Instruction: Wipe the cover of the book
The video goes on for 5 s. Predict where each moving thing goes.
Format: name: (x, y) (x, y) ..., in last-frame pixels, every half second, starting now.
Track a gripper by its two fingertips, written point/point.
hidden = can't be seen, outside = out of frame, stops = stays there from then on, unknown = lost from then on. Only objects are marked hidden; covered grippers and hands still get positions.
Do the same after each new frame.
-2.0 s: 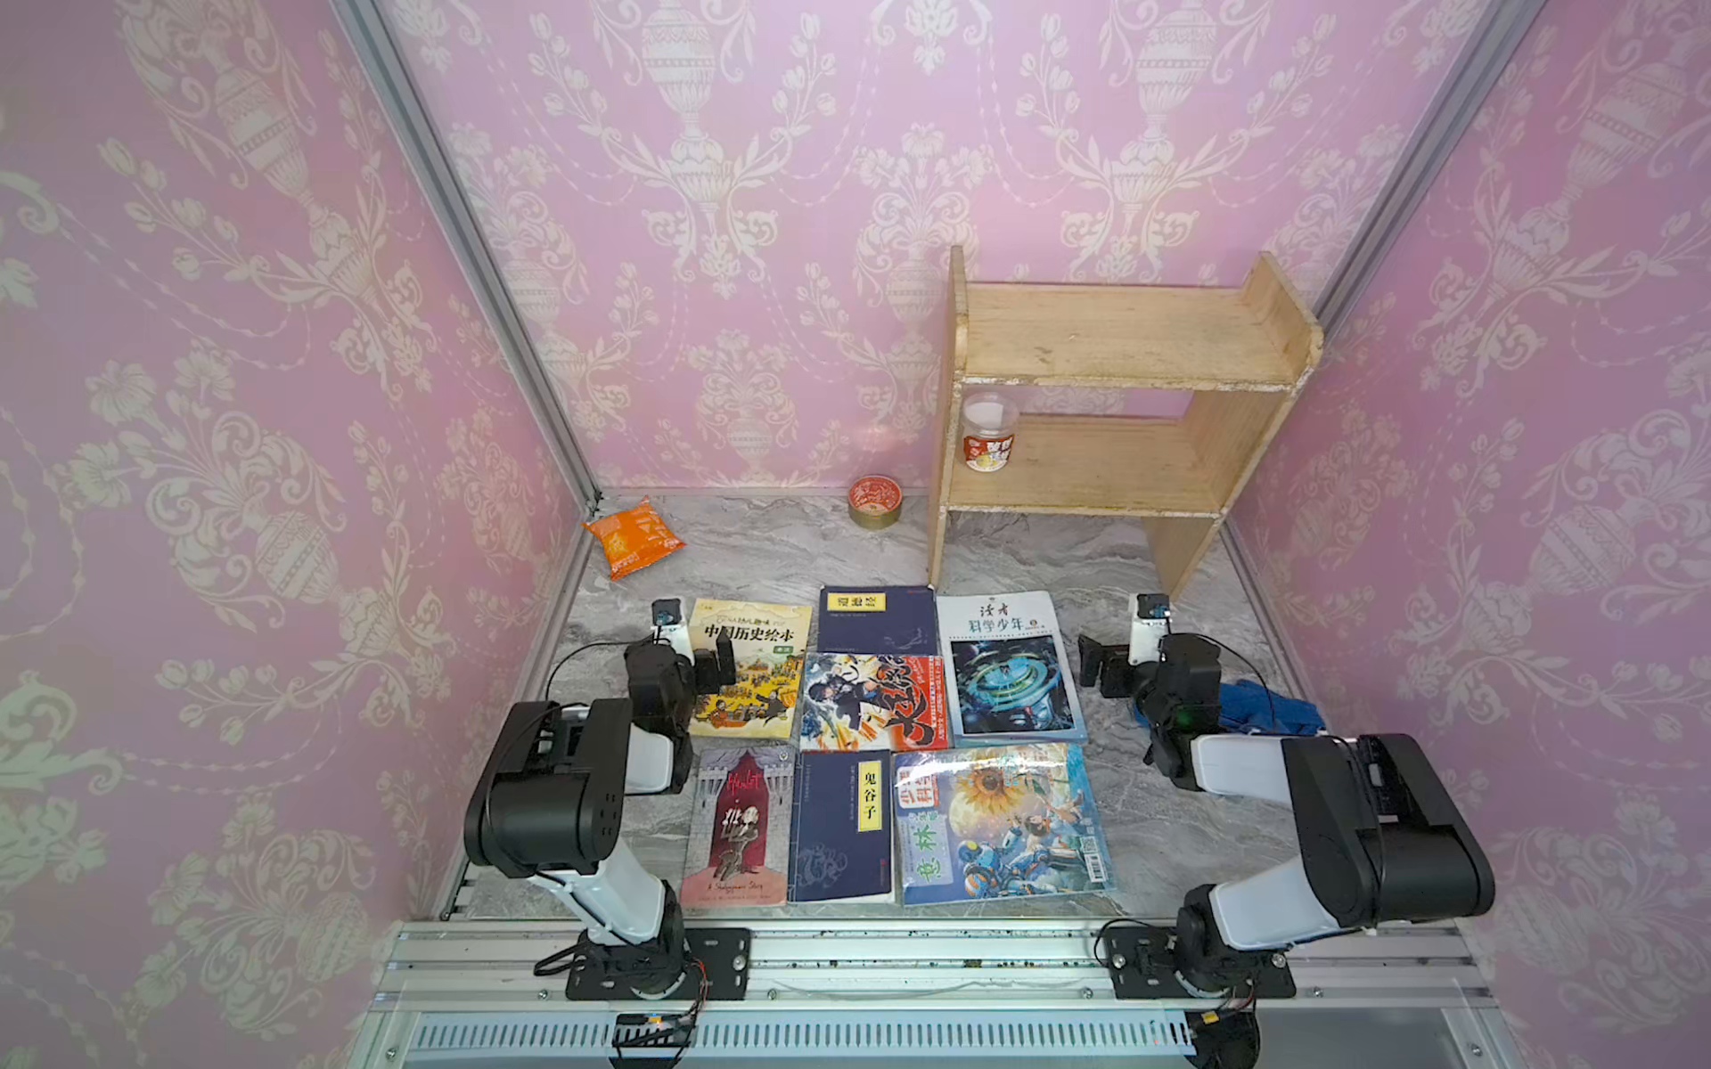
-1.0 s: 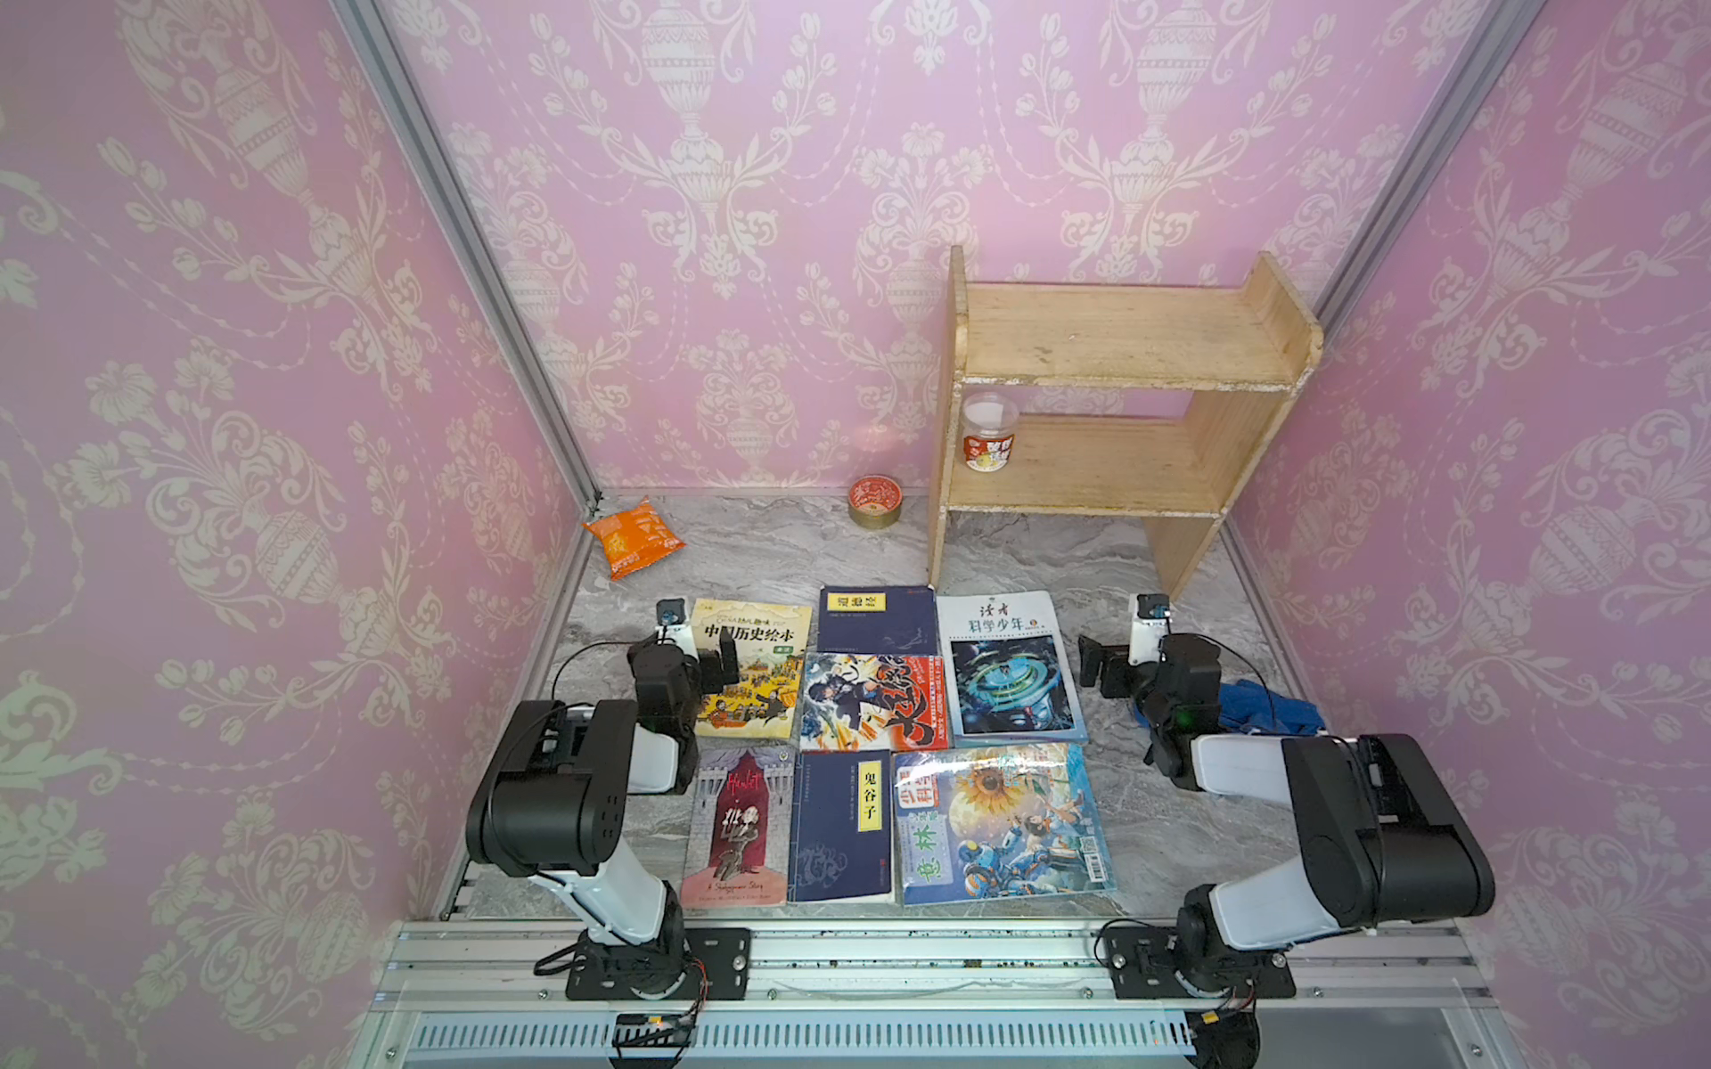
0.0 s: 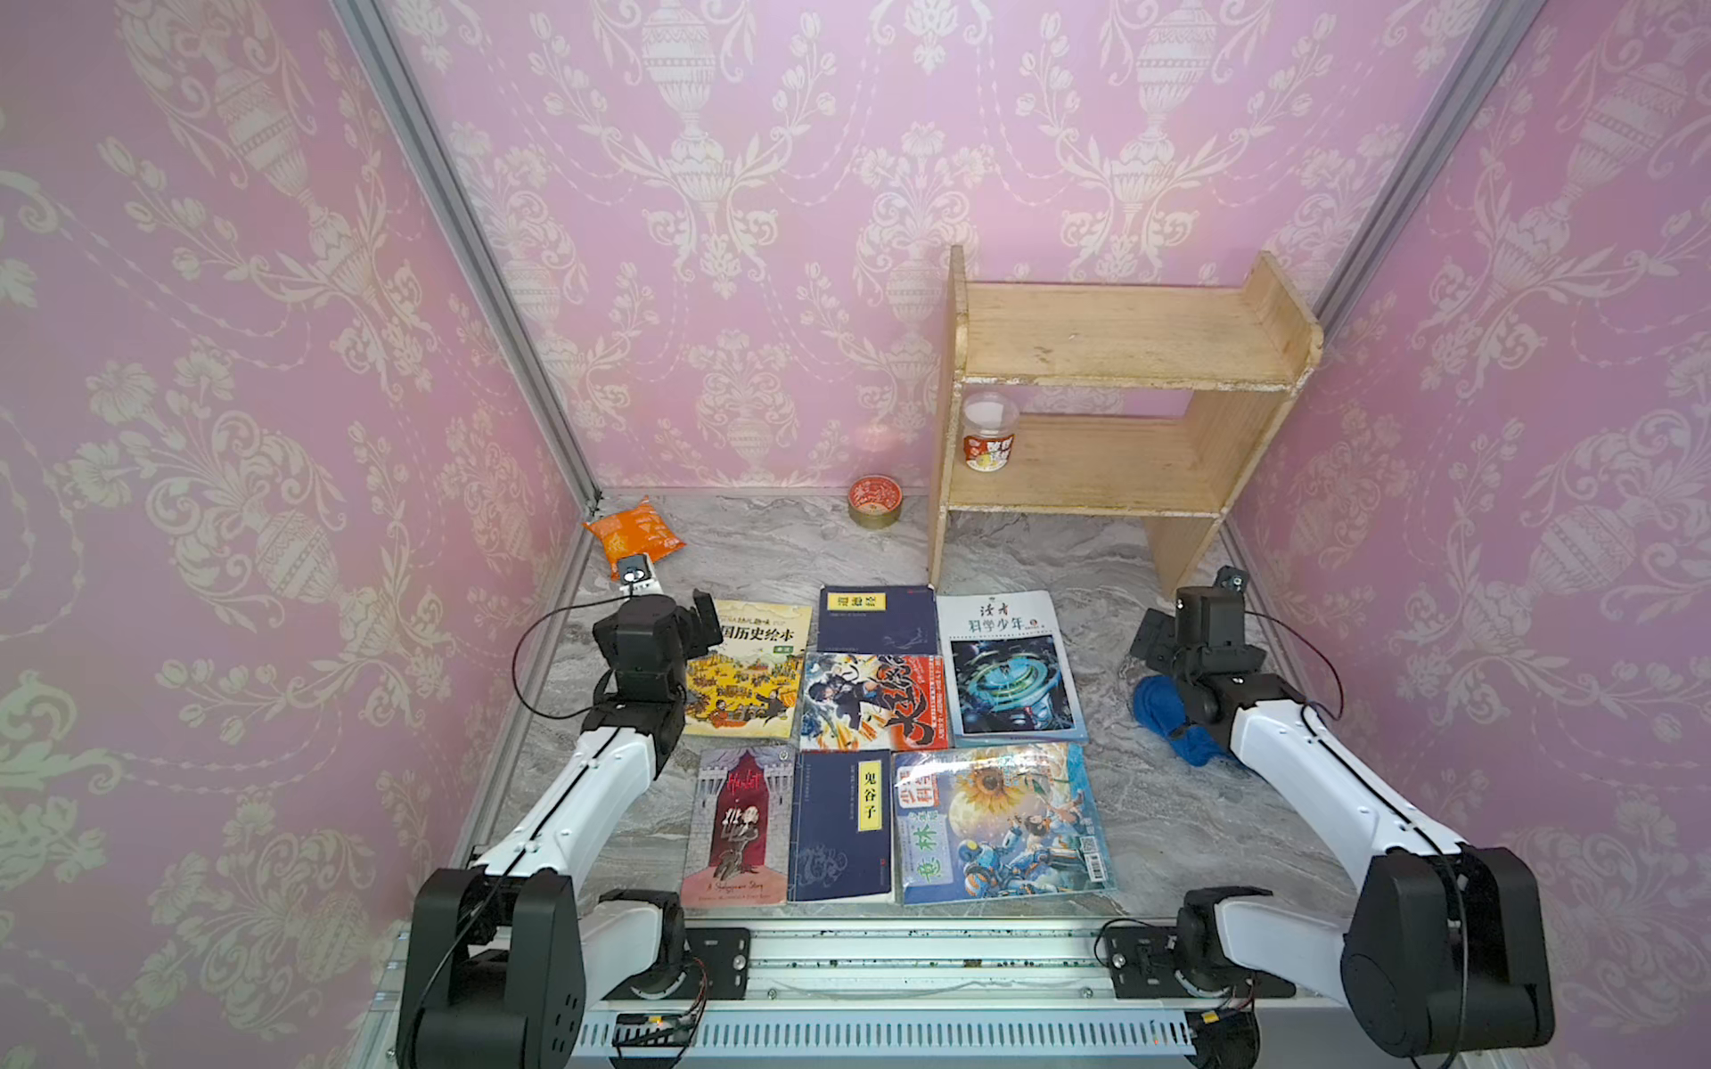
blue cloth: (1222, 724) (1230, 735) (1206, 711) (1148, 693) (1111, 666) (1010, 739) (1025, 735) (1063, 712) (1099, 684) (1087, 686) (1070, 709)
sunflower cover book: (1000, 823) (1000, 823) (1000, 823) (1000, 823) (1000, 823) (1000, 823) (1002, 825) (1035, 827) (1116, 809) (1131, 804) (1131, 804)
robot's left gripper: (626, 615)/(697, 596) (674, 710)/(734, 672) (726, 767)/(784, 726) (728, 790)/(786, 749) (728, 750)/(790, 717) (818, 760)/(879, 738) (894, 824)/(960, 821) (917, 846)/(987, 847) (1024, 803)/(1095, 809) (926, 764)/(995, 765) (835, 761)/(902, 752)
robot's right gripper: (1157, 624)/(1229, 651) (1224, 693)/(1284, 746) (1208, 714)/(1225, 731) (1156, 703)/(1159, 705) (1113, 622)/(1116, 623) (982, 727)/(984, 726) (1059, 722)/(1062, 723) (1101, 688)/(1104, 690) (1151, 640)/(1153, 642) (1100, 667)/(1102, 668) (1065, 688)/(1132, 699)

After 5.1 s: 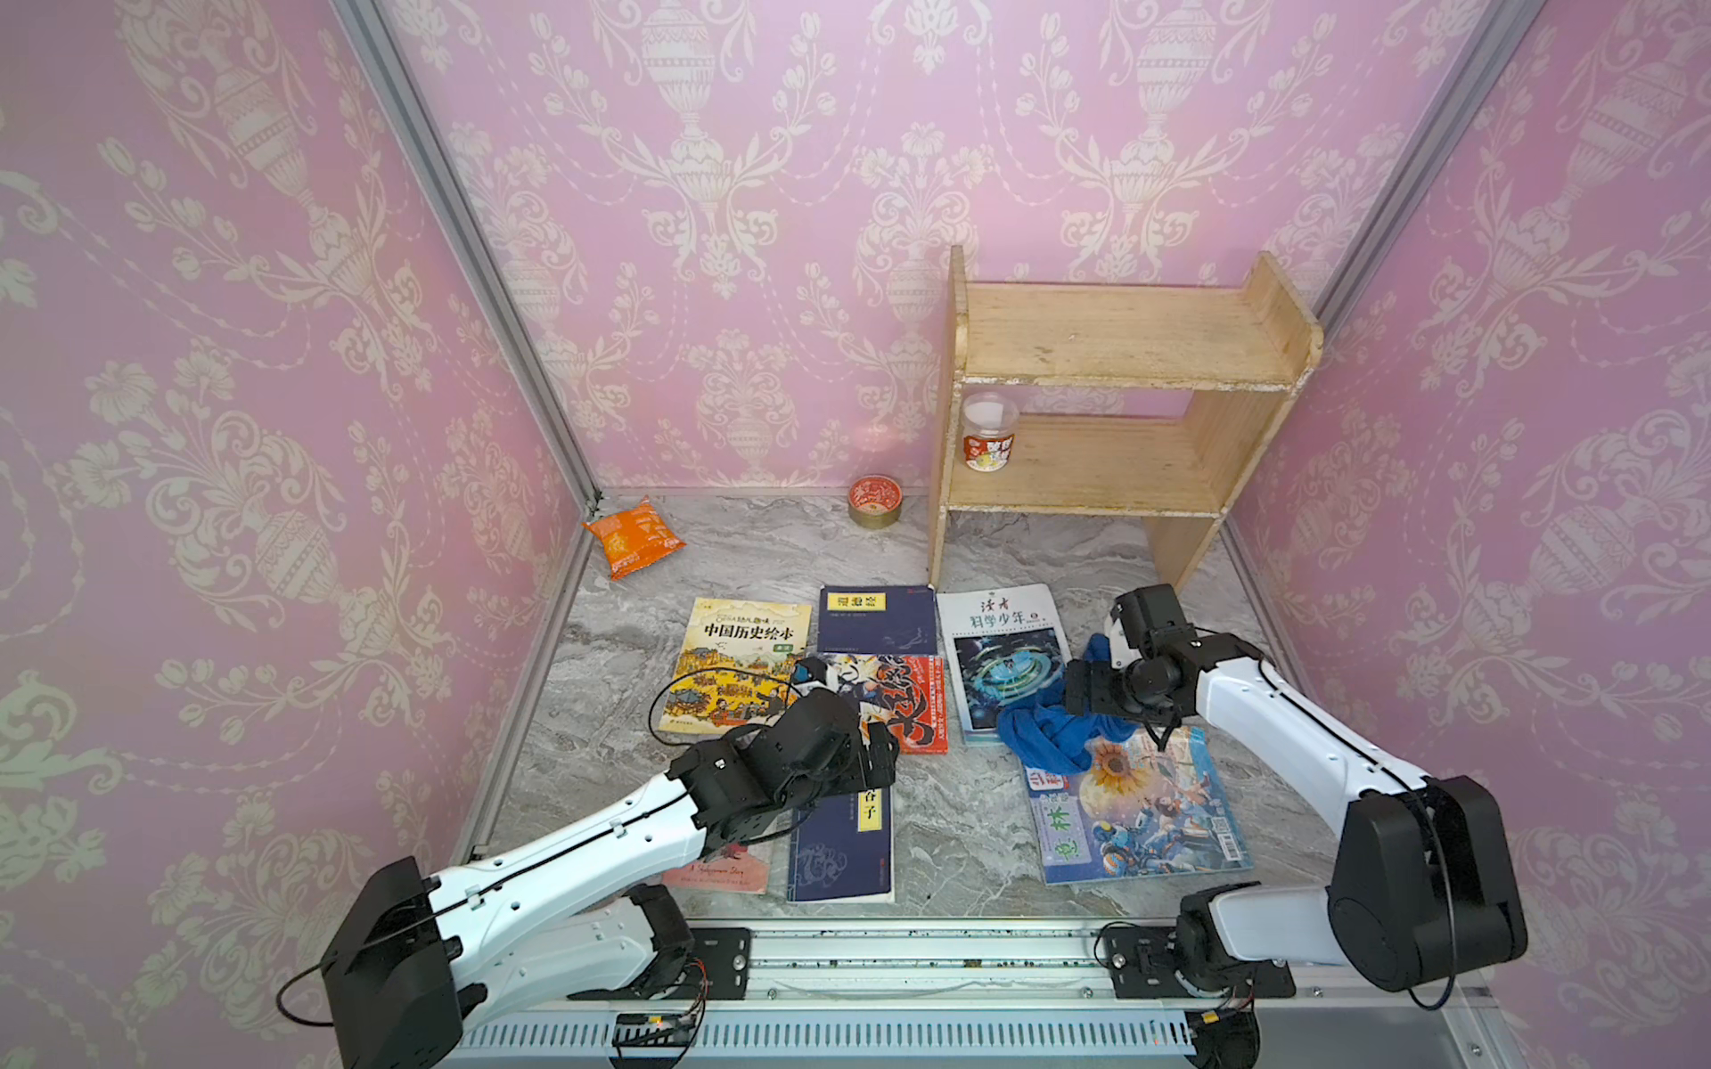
blue cloth: (1067, 714) (1073, 702) (1085, 686) (1118, 682) (1120, 695) (1118, 693) (1102, 662) (1095, 660) (1080, 676) (1028, 714) (971, 775)
navy book with yellow label: (842, 826) (842, 826) (842, 826) (842, 826) (842, 826) (842, 826) (842, 826) (843, 826) (855, 826) (892, 828) (912, 828)
robot's left gripper: (829, 757)/(896, 747) (820, 774)/(885, 762) (820, 778)/(884, 766) (820, 785)/(884, 772) (820, 788)/(882, 774) (820, 788)/(882, 774) (815, 790)/(877, 776) (787, 829)/(851, 808) (806, 830)/(866, 806) (861, 808)/(920, 787) (813, 770)/(870, 744)
robot's right gripper: (1063, 697)/(1130, 705) (1073, 685)/(1118, 698) (1113, 670)/(1117, 674) (1141, 653)/(1148, 655) (1120, 639)/(1188, 653) (1110, 692)/(1179, 700) (1102, 661)/(1149, 669) (1117, 674)/(1123, 676) (1108, 650)/(1117, 652) (1043, 664)/(1051, 665) (967, 771)/(973, 770)

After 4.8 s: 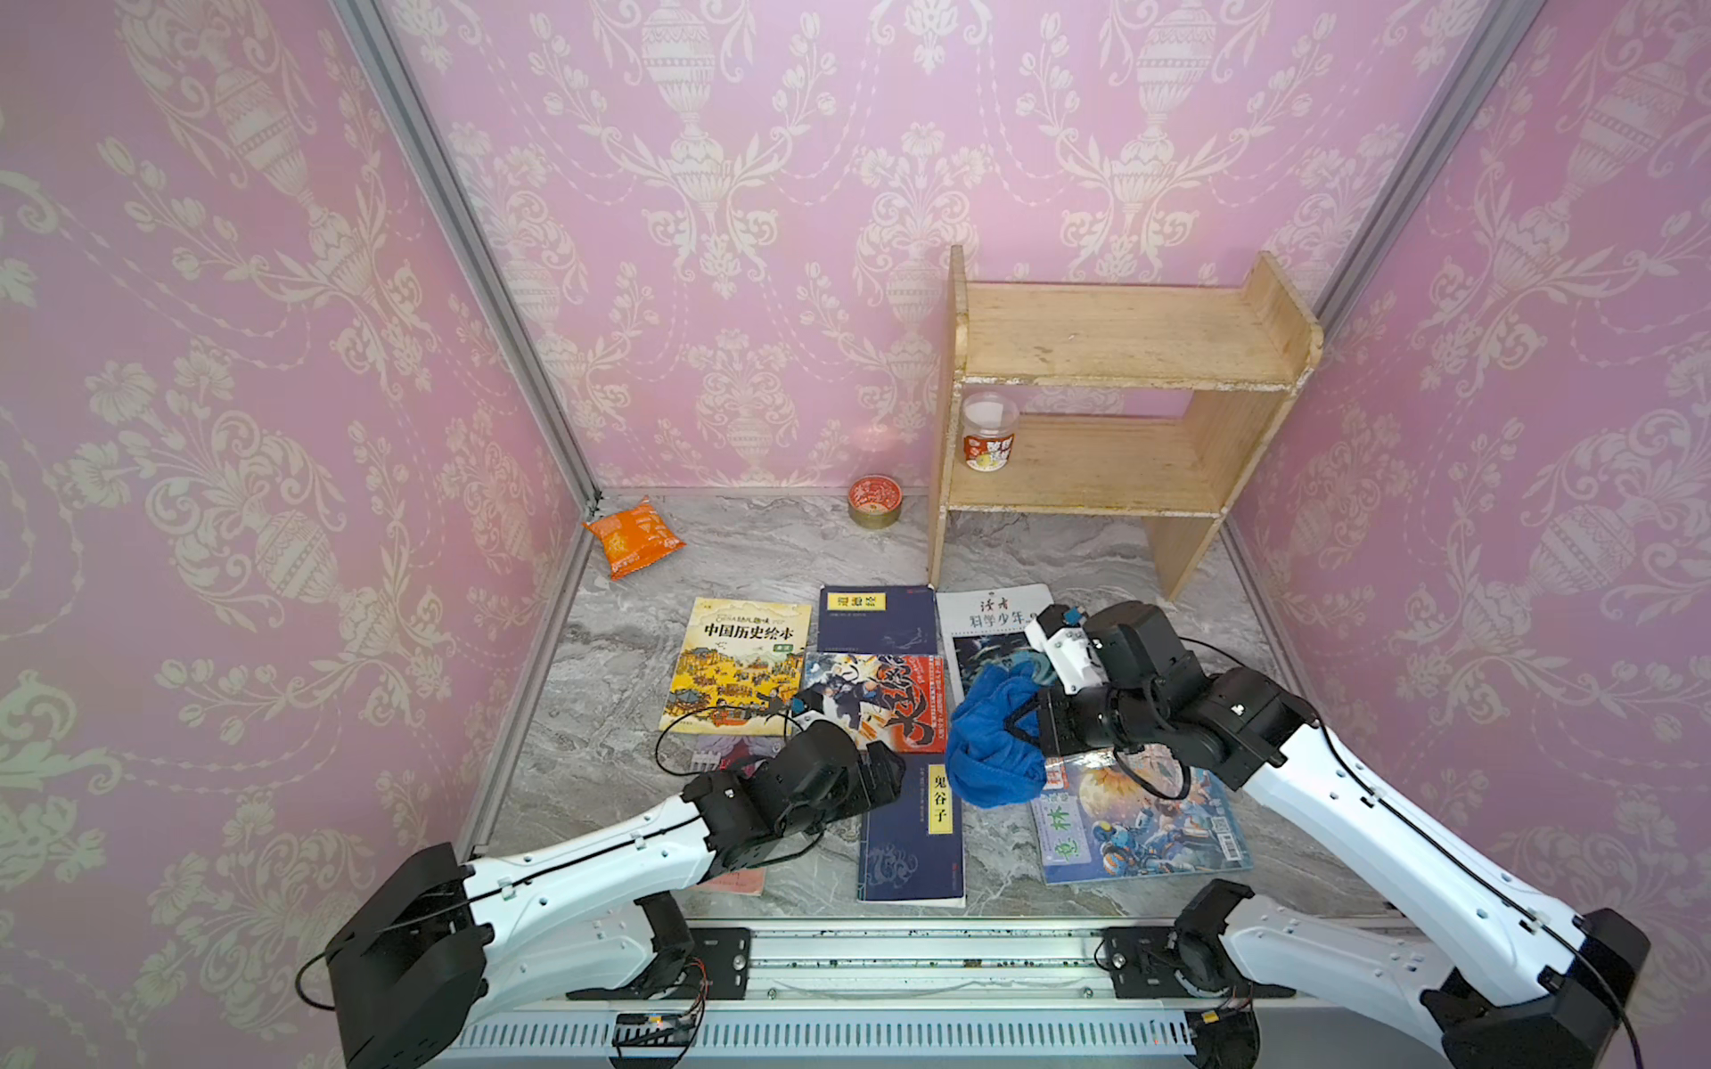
blue cloth: (1000, 735) (938, 820) (917, 839) (893, 837) (881, 812) (907, 808) (930, 826) (903, 816) (863, 795) (878, 791) (917, 791)
robot's left gripper: (844, 788)/(903, 766) (793, 765)/(851, 737) (798, 770)/(856, 744) (785, 761)/(842, 733) (781, 767)/(837, 738) stops
robot's right gripper: (1007, 723)/(1014, 722) (945, 801)/(952, 800) (918, 829)/(955, 811) (876, 814)/(934, 786) (882, 797)/(889, 794) (918, 768)/(925, 766) (920, 822)/(966, 797) (888, 798)/(927, 776) (910, 790)/(916, 786) (901, 813)/(907, 810) (876, 782)/(883, 780)

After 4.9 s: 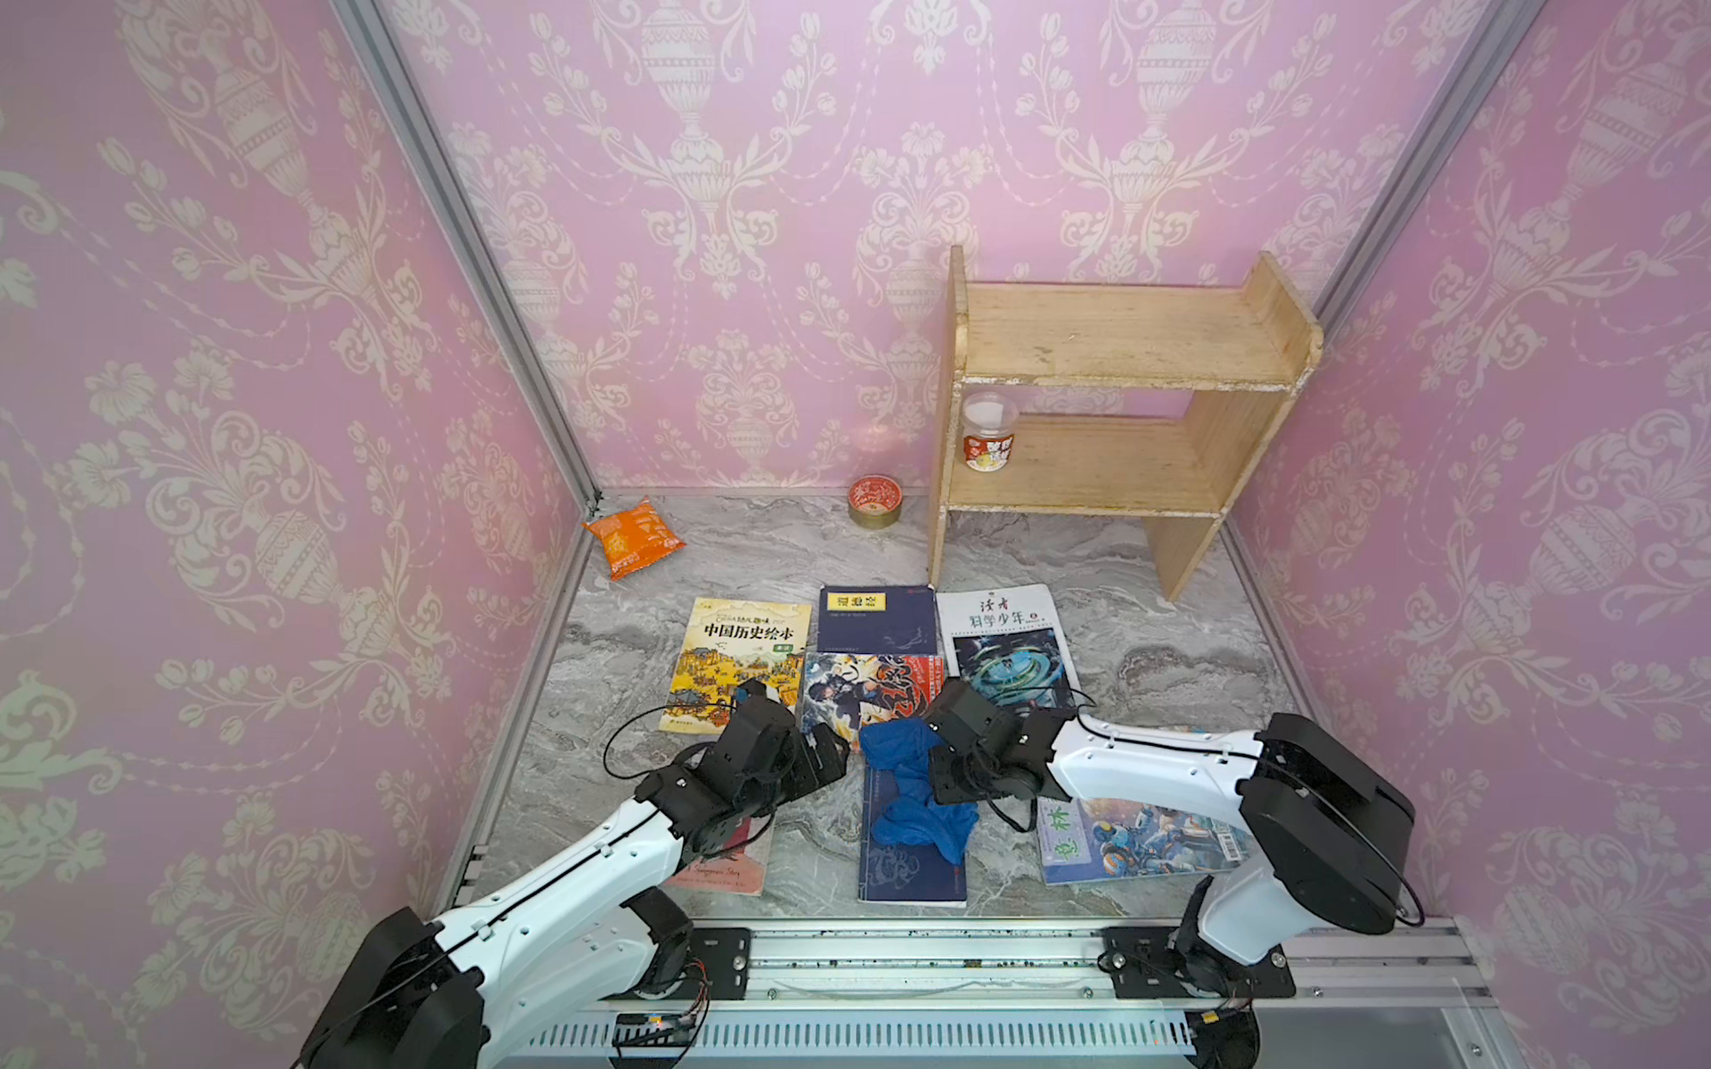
blue cloth: (917, 791) (917, 791) (915, 800) (925, 804) (930, 791) (938, 778) (942, 786) (933, 815) (914, 845) (895, 812) (888, 813)
robot's left gripper: (788, 775)/(844, 747) (790, 775)/(847, 748) (809, 762)/(863, 739) (875, 755)/(928, 779) (882, 746)/(933, 794) (918, 747)/(944, 777) (891, 727)/(942, 778) (806, 709)/(874, 733) stops
robot's right gripper: (889, 787)/(896, 785) (931, 780)/(938, 779) (921, 787)/(928, 785) (931, 790)/(938, 790) (923, 772)/(928, 773) (927, 755)/(931, 757) (944, 751)/(949, 752) (921, 791)/(928, 788) (907, 813)/(914, 810) (875, 782)/(882, 780) (938, 791)/(945, 790)

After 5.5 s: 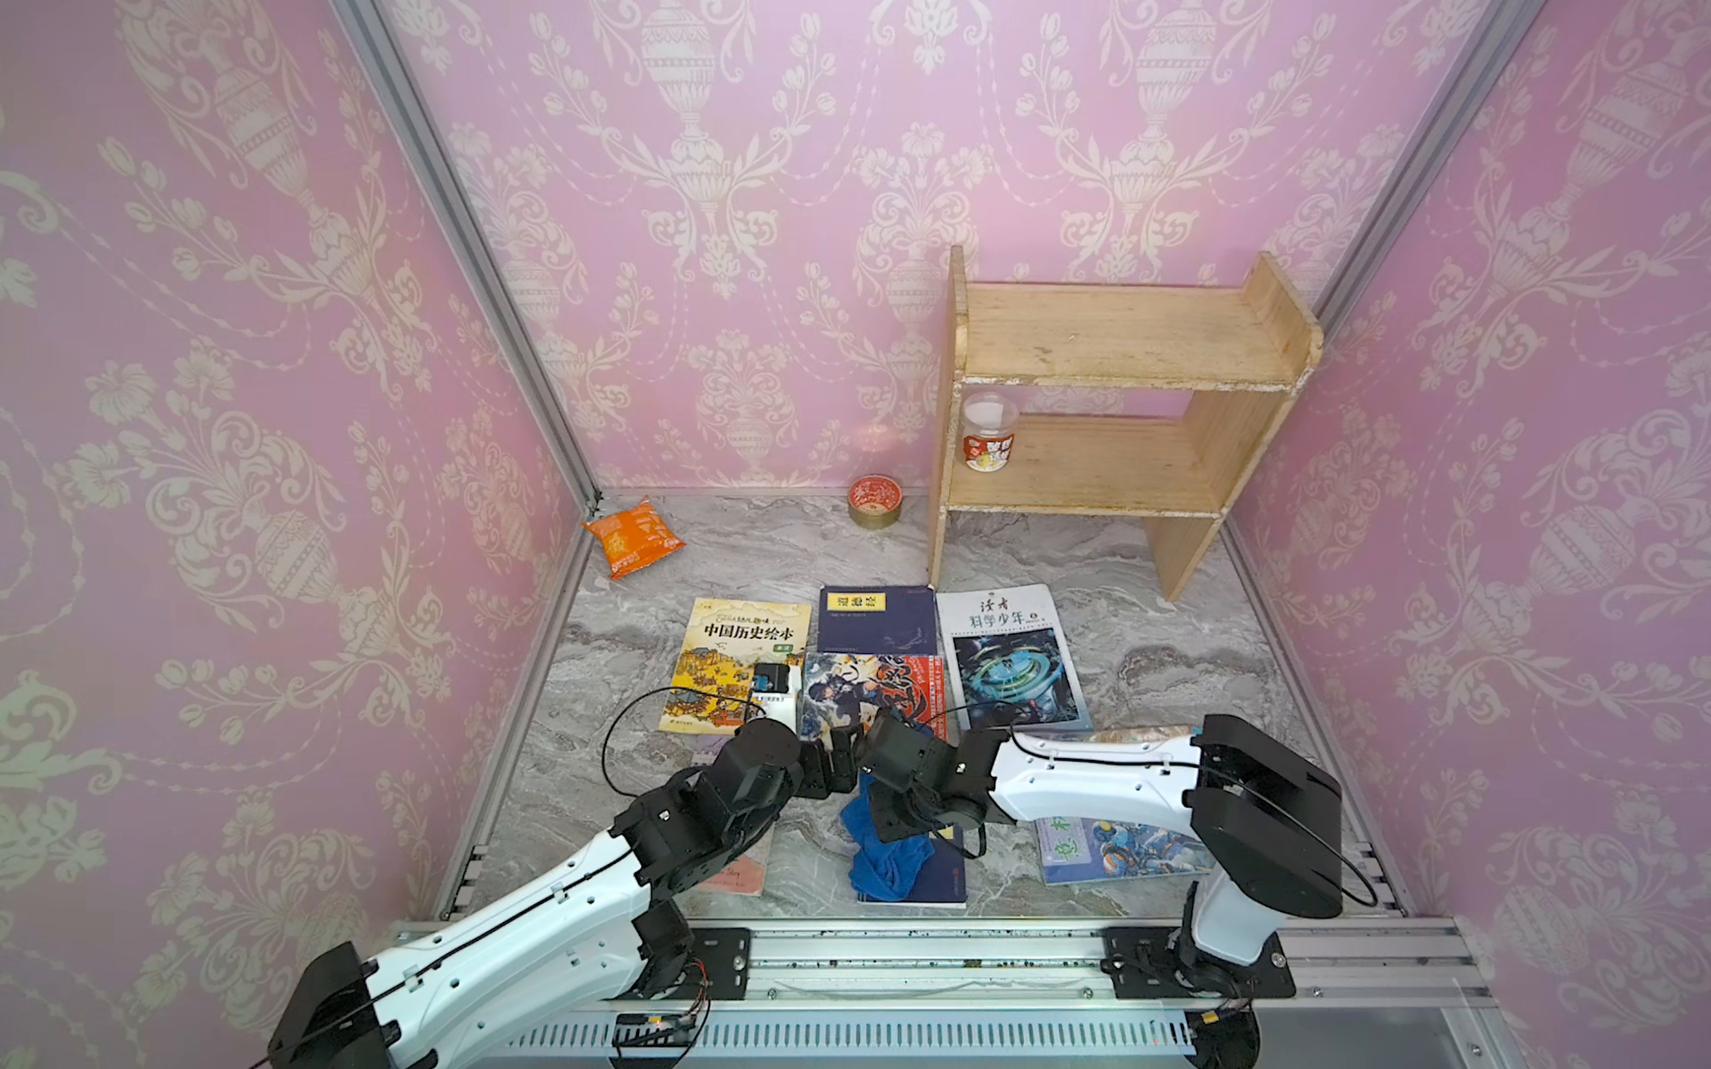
blue cloth: (888, 836) (880, 871) (917, 850) (933, 831) (949, 812) (965, 794) (965, 794) (971, 810) (972, 824) stops
robot's left gripper: (795, 727)/(861, 731) (765, 731)/(826, 717) (775, 746)/(832, 726) (825, 771)/(878, 751) (846, 800)/(896, 779) (869, 797)/(912, 776) (864, 790)/(916, 769) (858, 821)/(911, 799) (876, 815)/(924, 794) (883, 780)/(918, 765) (881, 773)/(927, 759)
robot's right gripper: (881, 818)/(889, 816) (865, 861)/(873, 859) (927, 863)/(935, 863) (953, 834)/(960, 834) (965, 774)/(971, 777) (974, 798)/(981, 801) (980, 799)/(986, 802) (989, 826)/(996, 827) (969, 828)/(977, 829) (944, 823)/(950, 825) (954, 821)/(961, 822)

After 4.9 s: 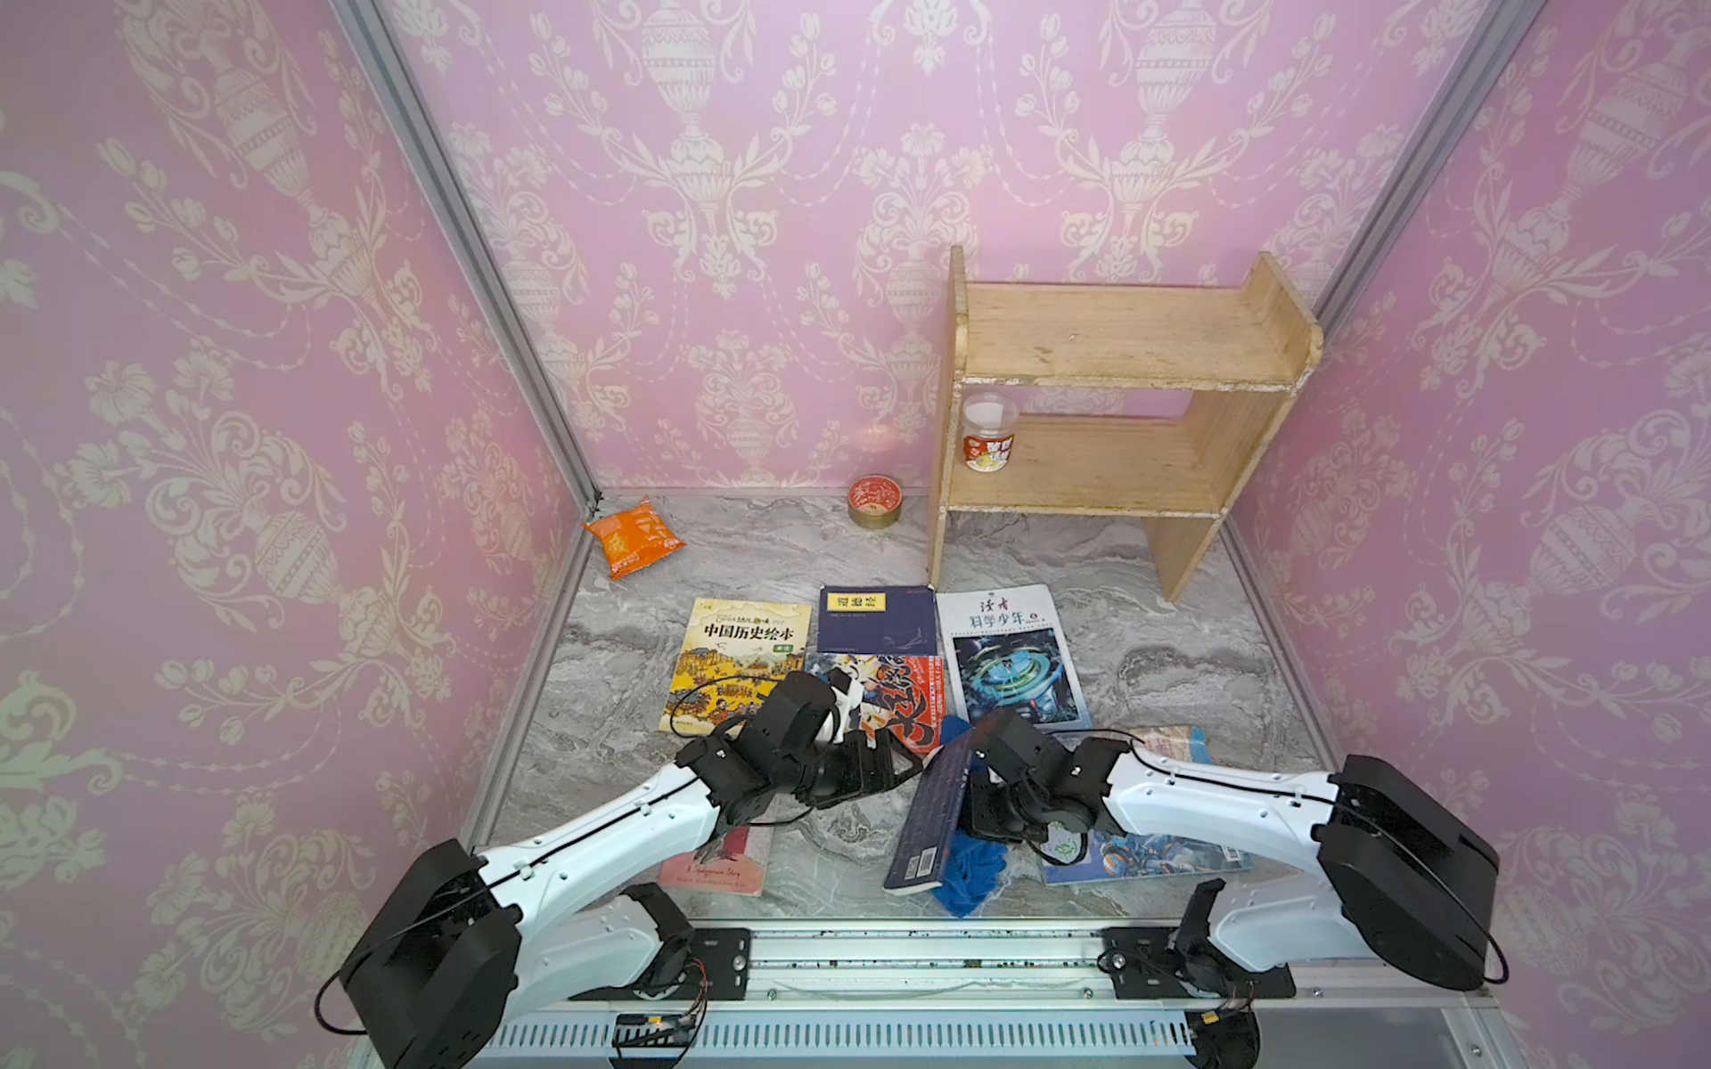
blue cloth: (973, 826) (941, 820) (941, 823) (968, 799) (1033, 755) (1099, 708) (1190, 680) (1231, 680) (1224, 697) (1222, 699) (1211, 692)
navy book with yellow label: (938, 807) (901, 799) (890, 804) (901, 804) (935, 737) (972, 665) (1074, 609) (1201, 628) (1261, 690) (1247, 717) (1240, 722)
robot's left gripper: (873, 782)/(920, 767) (881, 771)/(926, 760) (876, 787)/(900, 784) (874, 792)/(881, 792) (849, 716)/(854, 715) (882, 646)/(886, 644) (1040, 590)/(1044, 589) (1175, 624)/(1178, 622) (1229, 695)/(1237, 691) (1196, 706)/(1241, 679) (1130, 727)/(1186, 707)
robot's right gripper: (960, 824)/(968, 825) (932, 808)/(939, 809) (934, 815)/(941, 816) (964, 790)/(970, 792) (984, 775)/(990, 777) (1052, 715)/(1058, 718) (1235, 660)/(1242, 666) (1245, 669)/(1252, 676) (1246, 676)/(1253, 684) (1241, 682)/(1248, 689) (1230, 670)/(1236, 677)

